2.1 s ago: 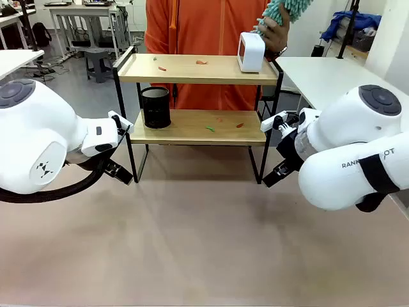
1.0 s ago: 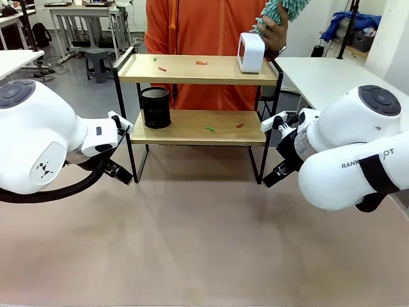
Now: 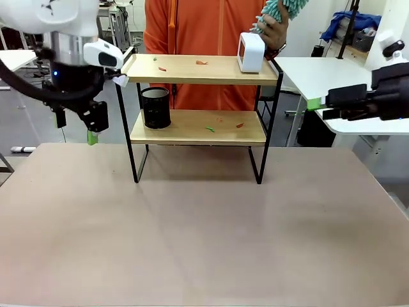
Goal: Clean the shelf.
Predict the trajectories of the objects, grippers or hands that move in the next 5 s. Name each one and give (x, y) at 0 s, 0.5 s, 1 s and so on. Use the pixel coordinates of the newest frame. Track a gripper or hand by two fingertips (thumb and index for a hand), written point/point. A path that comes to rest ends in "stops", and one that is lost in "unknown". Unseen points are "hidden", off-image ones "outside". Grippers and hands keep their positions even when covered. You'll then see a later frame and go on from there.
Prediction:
teal microfiber duster: (289, 2) (289, 2) (289, 2) (291, 3) (294, 4) (297, 5) (321, 73) (320, 73) (321, 66) (321, 58) (321, 58)
hand on the right: (279, 1)/(263, 16) (279, 2)/(263, 17) (279, 2)/(263, 18) (280, 6)/(264, 20) (281, 10)/(265, 23) (282, 13)/(267, 26) (289, 65)/(286, 79) (290, 66)/(286, 80) (293, 66)/(285, 76) (297, 67)/(282, 67) (297, 67)/(282, 66)
robot's left gripper: (91, 147)/(63, 131) (92, 149)/(66, 130) (99, 148)/(76, 132) (52, 79)/(43, 97) (6, 67)/(3, 104) stops
robot's right gripper: (318, 117)/(304, 106) (300, 126)/(283, 120) (305, 124)/(288, 117) (328, 113)/(322, 100) (382, 133)/(397, 107) (383, 131)/(398, 104) (385, 131)/(401, 104) (394, 123)/outside outside (408, 82)/outside outside

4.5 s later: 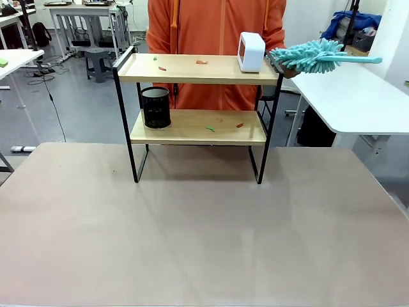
teal microfiber duster: (321, 58) (321, 58) (321, 58) (320, 58) (319, 59) (318, 60) (317, 61) (326, 60) (341, 58) (390, 75) (392, 104)
hand on the left: outside outside outside outside outside outside outside outside (183, 122)/(178, 129) outside (177, 110)/(167, 115)
hand on the right: (297, 67)/(282, 67) (297, 67)/(282, 66) (297, 67)/(281, 66) (295, 68)/(281, 67) (294, 69)/(281, 68) (293, 69)/(281, 69) (293, 70)/(282, 70) (300, 77)/(289, 83) (313, 89)/(302, 104) (263, 129)/(266, 138) (259, 123)/(262, 132)
robot's left gripper: (5, 67)/(0, 104) (5, 67)/(0, 104) outside/(2, 95) (21, 69)/(27, 115) (12, 62)/(20, 109) stops
robot's right gripper: (408, 82)/outside outside (405, 83)/outside (361, 85)/(371, 39) (340, 89)/(345, 46) (327, 76)/(331, 50) (326, 76)/(329, 55) (324, 69)/(324, 64) (337, 67)/(338, 61) outside outside

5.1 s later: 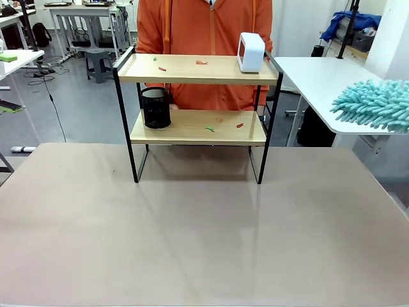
teal microfiber duster: (392, 109) (392, 107) (392, 105) (389, 115) (381, 142) (372, 164) (354, 170) (309, 172) (282, 144) (263, 125) (255, 121)
black mesh pen cup: (156, 107) (156, 107) (160, 101) (173, 77) (190, 45) (203, 19) (202, 20) (209, 19) (227, 19) (233, 17) (236, 16)
hand on the left: (177, 110)/(167, 115) (173, 101)/(150, 105) (174, 92)/(146, 95) (182, 72)/(164, 74) (191, 35)/(186, 37) (199, 7)/(203, 9) (196, 8)/(200, 11) (203, 8)/(208, 11) (221, 8)/(227, 11) (226, 6)/(232, 8) (230, 6)/(236, 9)
robot's right gripper: outside outside outside outside outside outside outside (354, 195)/(352, 196) (302, 169)/(298, 168) (276, 146)/(272, 145) (266, 141)/(261, 139)

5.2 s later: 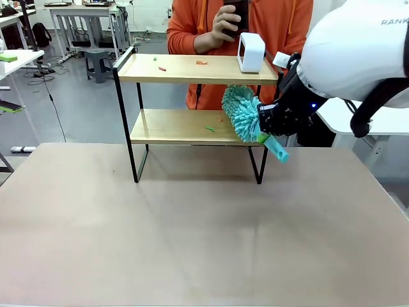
teal microfiber duster: (252, 120) (252, 127) (243, 131) (233, 145) (270, 160) (326, 178) (391, 135) (399, 125) (400, 121) (401, 116) (400, 94)
black mesh pen cup: (236, 16) (236, 17) (236, 18) (236, 18) (237, 19) (237, 20) (237, 21) (229, 30) (198, 65) (168, 99) (162, 106)
white desk clock: (251, 52) (251, 52) (251, 52) (251, 52) (251, 52) (251, 52) (251, 52) (251, 52) (251, 52) (251, 52) (240, 41)
long green scrap: (210, 129) (210, 129) (210, 129) (194, 138) (192, 166) (190, 188) stops
small orange scrap: (219, 120) (219, 120) hidden hidden hidden (171, 189) stops
hand on the left: (229, 6)/(235, 8) (230, 7)/(236, 10) (230, 8)/(235, 11) (231, 8)/(236, 12) (231, 10)/(237, 13) (231, 11)/(237, 14) (231, 12)/(237, 15) (228, 17)/(234, 20) (219, 33)/(228, 36) (210, 48)/(222, 52) (220, 17)/(224, 20)
robot's right gripper: (264, 142)/(260, 141) (264, 149)/(260, 148) (255, 153)/(251, 152) (252, 171)/(249, 170) (302, 191)/(300, 190) (387, 195)/(389, 194) outside outside outside stops

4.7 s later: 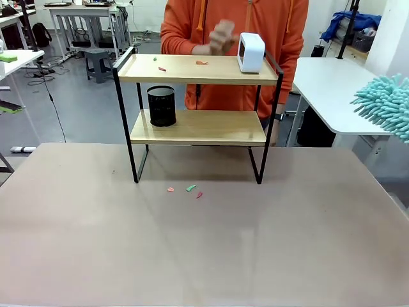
teal microfiber duster: (401, 115) (400, 79) (398, 43) (381, 37) (353, 52) (308, 50) (262, 58) (227, 65) (198, 64) (183, 62) (193, 66)
white desk clock: (251, 52) (233, 33) (214, 13) (201, 6) (191, 6) (192, 5) (205, 3) (214, 2) (219, 2) hidden (224, 2)
large orange scrap: (201, 62) (201, 62) (201, 62) (201, 62) (201, 62) (200, 62) (195, 62) (184, 62) (155, 62) (138, 62) (133, 69)
thin red scrap: (162, 68) (162, 68) (162, 68) (162, 68) (162, 68) (162, 68) (162, 68) (162, 68) (160, 68) (152, 68) (149, 76)
tiny green scrap: (155, 59) (155, 59) (155, 59) (155, 59) (155, 59) (155, 59) (155, 59) (155, 59) (150, 58) (142, 58) hidden
hand on the left: (222, 23)/(233, 24) (220, 13)/(218, 18) (217, 4)/(203, 12) (211, 0)/(191, 9) (201, 0)/(182, 8) (202, 0)/(183, 6) (215, 0)/(195, 3) (225, 0)/(204, 1) (230, 0)/(210, 0) outside (235, 0)/(214, 0)
hand on the right: (267, 136)/(271, 147) (264, 133)/(268, 144) (262, 131)/(265, 142) (258, 127)/(261, 137) (253, 121)/(256, 130) (253, 121)/(256, 131) (259, 127)/(262, 138) (263, 133)/(266, 143) (266, 138)/(269, 148) stops
robot's right gripper: outside outside outside (375, 82)/(372, 80) (386, 99)/(382, 98) (319, 56)/(314, 56) (271, 66)/(266, 65) (241, 87)/(236, 87) (214, 84)/(209, 85) (202, 80)/(198, 81) (216, 82)/(211, 82)

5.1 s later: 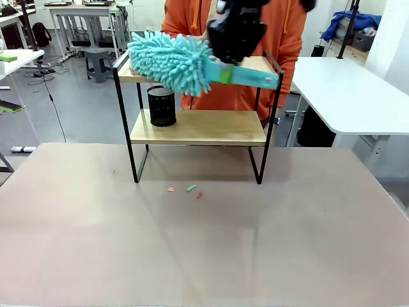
teal microfiber duster: (200, 67) (251, 80) (292, 70) (337, 67) (343, 65) (311, 41) (271, 30) (239, 38) (209, 48) (185, 53) (163, 57)
large orange scrap: (134, 72) (161, 166) (177, 223) stops
thin red scrap: (151, 79) (167, 155) (177, 200) stops
robot's right gripper: (228, 82)/(224, 83) (328, 104)/(328, 103) (344, 85)/(344, 82) (380, 89)/(380, 85) (379, 90)/(379, 86) (364, 74)/(363, 70) (281, 55)/(278, 53) (275, 62)/(272, 61) (224, 68)/(219, 67) (204, 77)/(200, 76) (177, 77)/(172, 76)

